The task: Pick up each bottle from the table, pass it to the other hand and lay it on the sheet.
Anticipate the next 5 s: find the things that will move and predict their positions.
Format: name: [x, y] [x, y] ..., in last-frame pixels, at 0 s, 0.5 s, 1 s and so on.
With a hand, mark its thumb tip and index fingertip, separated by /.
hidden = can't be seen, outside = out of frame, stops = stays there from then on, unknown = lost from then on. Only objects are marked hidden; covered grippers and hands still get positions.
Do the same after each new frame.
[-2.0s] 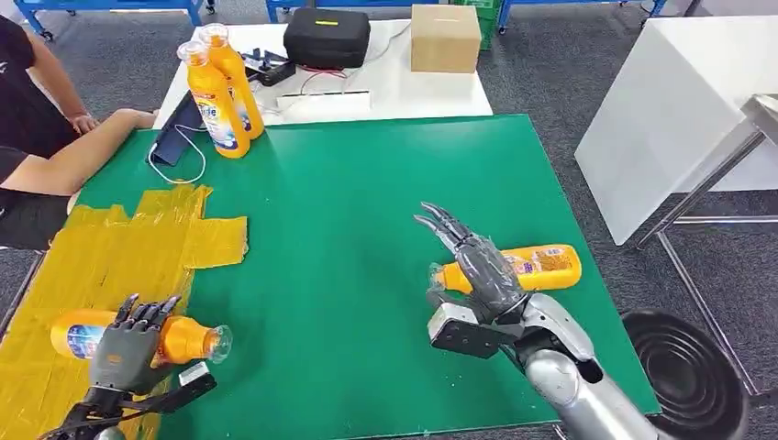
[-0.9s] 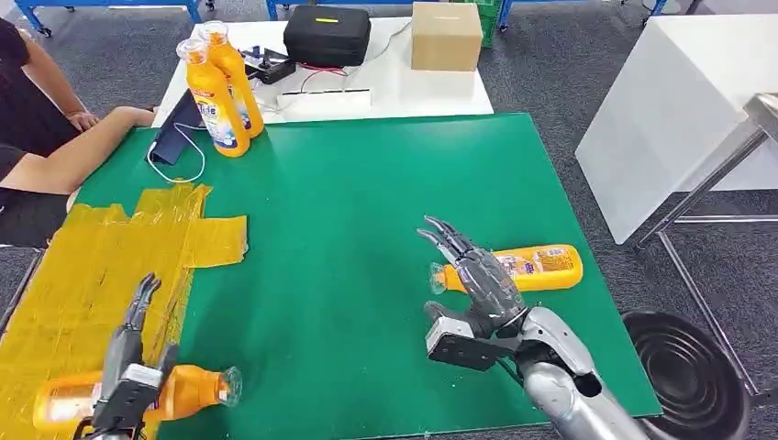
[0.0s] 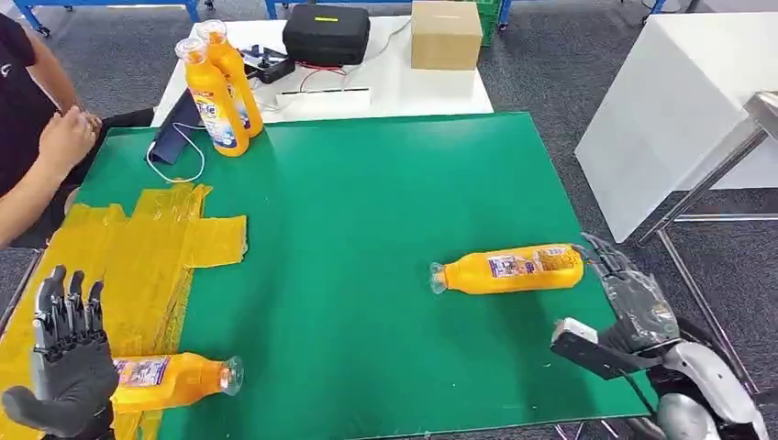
orange detergent bottle: [136, 382] [136, 382] [124, 342] [111, 222] [123, 204] [145, 185] [196, 127] [198, 120] stops
orange detergent bottle: [509, 270] [509, 270] [509, 270] [509, 270] [509, 272] [509, 276] [499, 265] [441, 211] [370, 206] [306, 210] [251, 229]
left robot hand: [6, 399]/[60, 267] [24, 401]/[83, 260] [46, 385]/[107, 242] [49, 376]/[114, 236] [58, 363]/[122, 228] [68, 350]/[131, 218] [78, 349]/[137, 221] [119, 358]/[151, 238] [196, 336]/[182, 226] [244, 322]/[199, 222] [249, 319]/[196, 231]
right robot hand: [559, 326]/[571, 247] [608, 309]/[617, 242] [601, 287]/[615, 241] [571, 279]/[582, 237] [539, 276]/[547, 236] [519, 290]/[524, 252] [513, 284]/[520, 245] [470, 247]/[474, 200] [406, 248]/[407, 191] [347, 255]/[347, 193] [297, 269]/[296, 211]
person's right hand: [80, 111]/[97, 119] [51, 352]/[36, 391] [80, 331]/[70, 372] [71, 208]/[69, 241] [80, 200]/[90, 222] [124, 185]/[138, 201] [190, 138]/[211, 150] [169, 109]/[186, 129] [153, 109]/[166, 121] [143, 108]/[154, 115] [142, 106]/[152, 114]

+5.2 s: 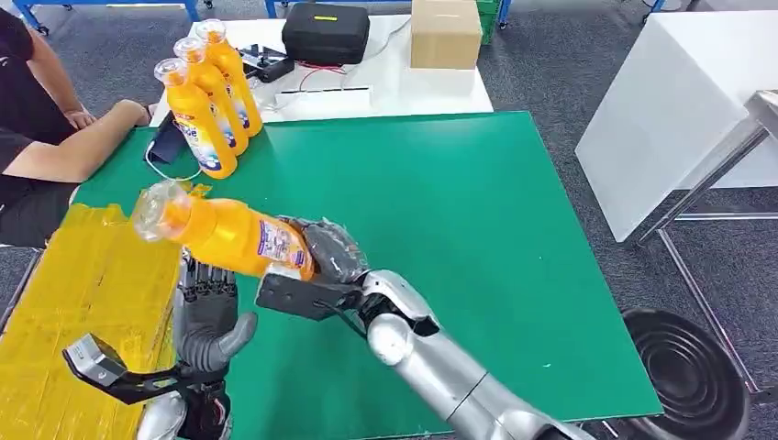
orange detergent bottle: [229, 236] [211, 278] [193, 320] [187, 340] [184, 344] [181, 348] [191, 334] [148, 340] [114, 354] [126, 344] [137, 330]
left robot hand: [252, 317]/[194, 235] [246, 330]/[194, 241] [241, 343]/[194, 247] [239, 351]/[197, 250] [236, 356]/[186, 284] [233, 360]/[174, 308] [210, 362]/[185, 295] [169, 365]/[163, 300] [155, 372]/[150, 316] [164, 369]/[164, 311] [162, 360]/[166, 291]
right robot hand: [277, 275]/[276, 219] [265, 308]/[256, 247] [252, 342]/[236, 275] [248, 358]/[227, 290] [250, 363]/[230, 295] [250, 366]/[235, 299] [259, 388]/[241, 307] [314, 371]/[295, 275] [365, 338]/[346, 238] stops

